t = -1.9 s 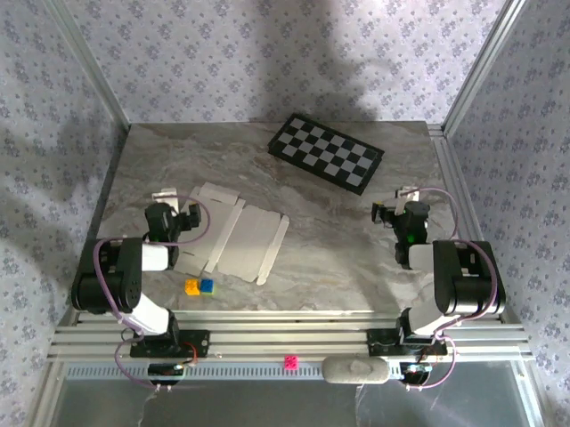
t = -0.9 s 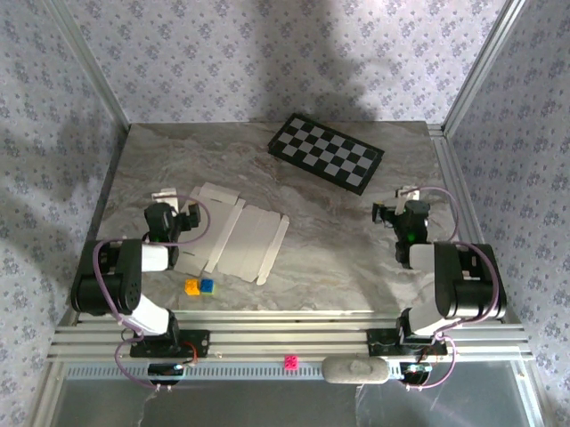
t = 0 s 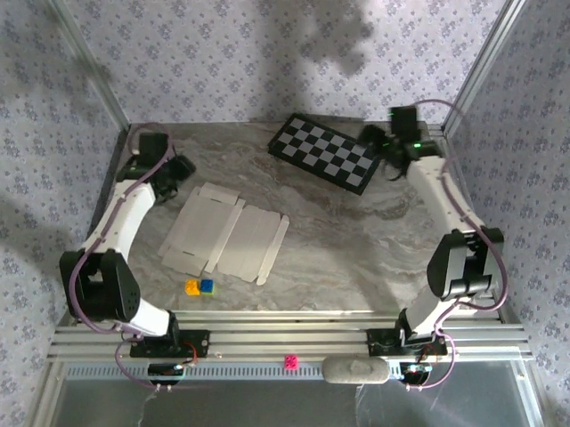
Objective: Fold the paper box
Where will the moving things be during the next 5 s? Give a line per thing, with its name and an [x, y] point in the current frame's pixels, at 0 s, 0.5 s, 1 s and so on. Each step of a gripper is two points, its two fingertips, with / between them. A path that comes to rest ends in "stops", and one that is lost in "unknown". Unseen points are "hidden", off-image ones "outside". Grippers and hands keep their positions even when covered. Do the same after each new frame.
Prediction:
white paper box: [225, 234] [225, 234] [258, 220] [272, 214] [272, 214] [272, 215] [274, 216] [272, 217] [271, 217] [272, 215] [279, 203]
robot's left gripper: [172, 183]/[186, 168] [222, 231]/[227, 228] [275, 218]/[279, 216] [236, 200]/[245, 193] [214, 233]/[221, 226] [268, 219]/[276, 215] [278, 232]/[286, 229] [279, 233]/[287, 231] [279, 234]/[287, 231] [279, 234]/[287, 231] [268, 220]/[283, 215]
robot's right gripper: [365, 138]/[390, 153] [295, 196]/[311, 199] [324, 203]/[339, 210] [315, 208]/[329, 215] [299, 224]/[315, 232] [326, 214]/[342, 226] [315, 213]/[329, 224] [313, 207]/[324, 218] [314, 204]/[323, 217] [316, 205]/[320, 210] [331, 190]/[331, 190]

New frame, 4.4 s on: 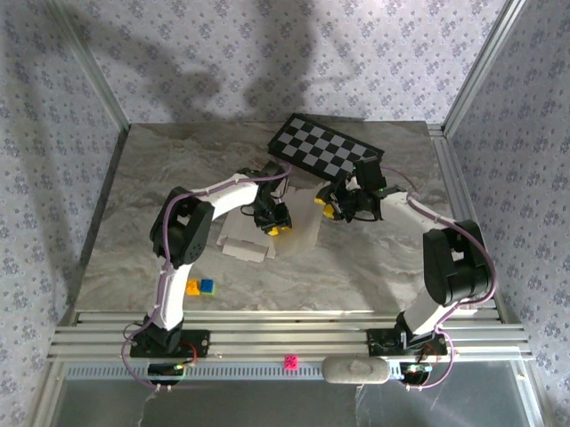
white paper box: [271, 217] [278, 205] [285, 194] [292, 182] [293, 190] stops
robot's left gripper: [279, 234]/[287, 231] [274, 230]/[287, 227] [233, 143]/[248, 130] [212, 170]/[226, 152] [222, 200]/[238, 183] [245, 167]/[262, 156] [266, 177]/[274, 174] [264, 159]/[264, 159] [267, 160]/[267, 160] [273, 162]/[273, 163] [273, 164]/[273, 164]
robot's right gripper: [315, 201]/[321, 209] [324, 210]/[325, 210] [322, 121]/[322, 121] [283, 205]/[283, 205] [283, 219]/[283, 219] [285, 219]/[285, 219] [286, 220]/[286, 220] [291, 206]/[315, 189] [336, 138]/[347, 160] [315, 130]/[318, 154] [313, 142]/[313, 159]

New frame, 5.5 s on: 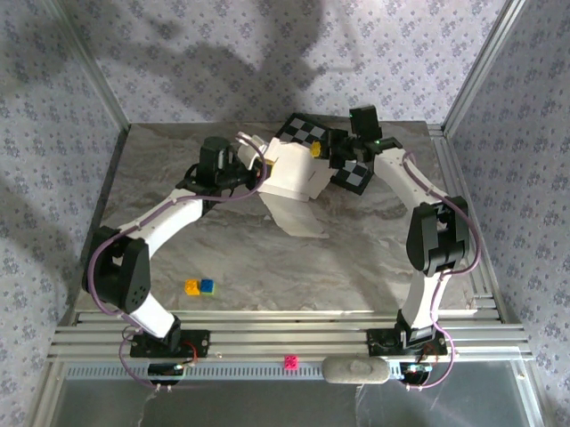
white paper box: [295, 184] [293, 187] [292, 190] [291, 198] [292, 200] [294, 201] [296, 199] stops
robot's left gripper: [272, 164]/[273, 165] [270, 167]/[270, 167] [268, 165]/[270, 167] [219, 157]/[229, 148] [251, 153]/[255, 140] [265, 157]/[271, 144] [270, 166]/[278, 152] [270, 169]/[279, 155] [269, 170]/[277, 157] [274, 165]/[281, 153] [275, 159]/[275, 158]

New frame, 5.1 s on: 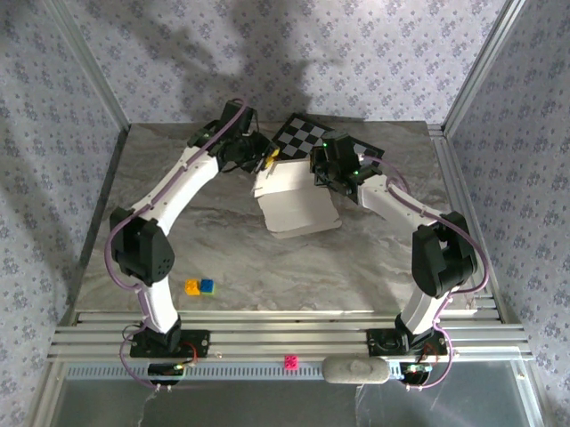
white paper box: [297, 197] [305, 194] [305, 193] [304, 194] [297, 197] [290, 200] [287, 205] [286, 209] [286, 207] [284, 203] [282, 199]
robot's left gripper: [271, 159]/[274, 154] [215, 190]/[220, 186] [243, 192]/[249, 191] [256, 185]/[271, 195] [251, 180]/[257, 183] [237, 179]/[247, 182] [241, 191]/[241, 191] [232, 201]/[232, 201] [207, 195]/[224, 190] [186, 211]/[199, 205] [198, 212]/[208, 207]
robot's right gripper: [312, 159]/[312, 159] [324, 153]/[324, 153] [323, 150]/[323, 150] [319, 150]/[319, 150] [307, 158]/[307, 158] [300, 163]/[300, 163] [291, 166]/[291, 166] [275, 166]/[275, 166] [280, 167]/[280, 168] [271, 157]/[271, 157] [268, 166]/[268, 166]

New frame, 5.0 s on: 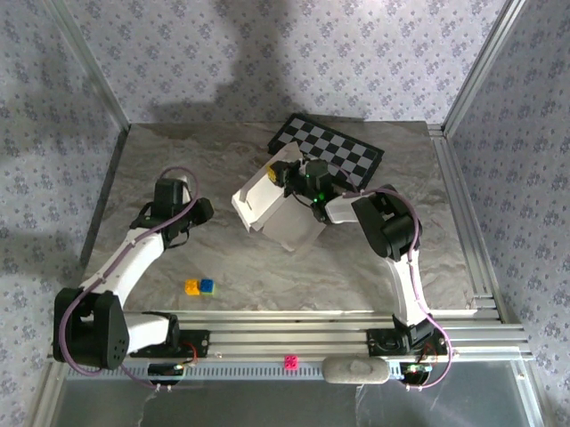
white paper box: [282, 199] [288, 206] [291, 206] [292, 205] [293, 202] [294, 199] [293, 198] stops
robot's left gripper: [198, 212]/[208, 208] [210, 219]/[218, 218] [241, 227]/[249, 230] [255, 223]/[262, 225] [260, 219]/[268, 222] [262, 215]/[271, 217] [260, 212]/[271, 215] [257, 207]/[267, 209] [258, 205]/[267, 206] [259, 202]/[262, 203] [256, 196]/[256, 196]
robot's right gripper: [268, 166]/[268, 166] [271, 180]/[271, 180] [274, 178]/[274, 178] [275, 177]/[275, 177] [277, 175]/[277, 175] [276, 171]/[276, 171] [277, 170]/[277, 170] [278, 168]/[278, 169] stops

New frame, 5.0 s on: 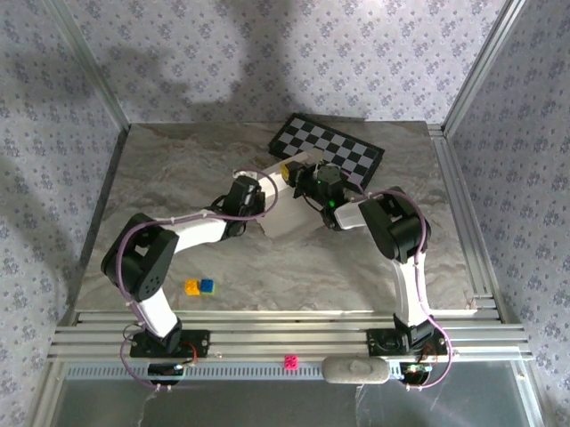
white paper box: [290, 196] [288, 196] [285, 196] [281, 199] [277, 200] [274, 199] [273, 187] [273, 172] [276, 171] [281, 184] [282, 189]
robot's left gripper: [255, 196]/[256, 196] [251, 194]/[257, 194] [248, 190]/[248, 190] [242, 190]/[242, 190] [240, 191]/[240, 191] [239, 190]/[240, 190] [228, 186]/[228, 186] [241, 163]/[241, 163] [250, 163]/[250, 163] [253, 187]/[253, 187] [252, 189]/[252, 189]
robot's right gripper: [281, 166]/[281, 166] [282, 166]/[281, 166] [280, 167]/[280, 167] [276, 170]/[276, 170] [275, 172]/[275, 172] [274, 171]/[274, 174] [302, 141]/[308, 161] [323, 141]/[339, 150] [314, 147]/[339, 140] [300, 148]/[325, 136] [296, 156]/[319, 144]

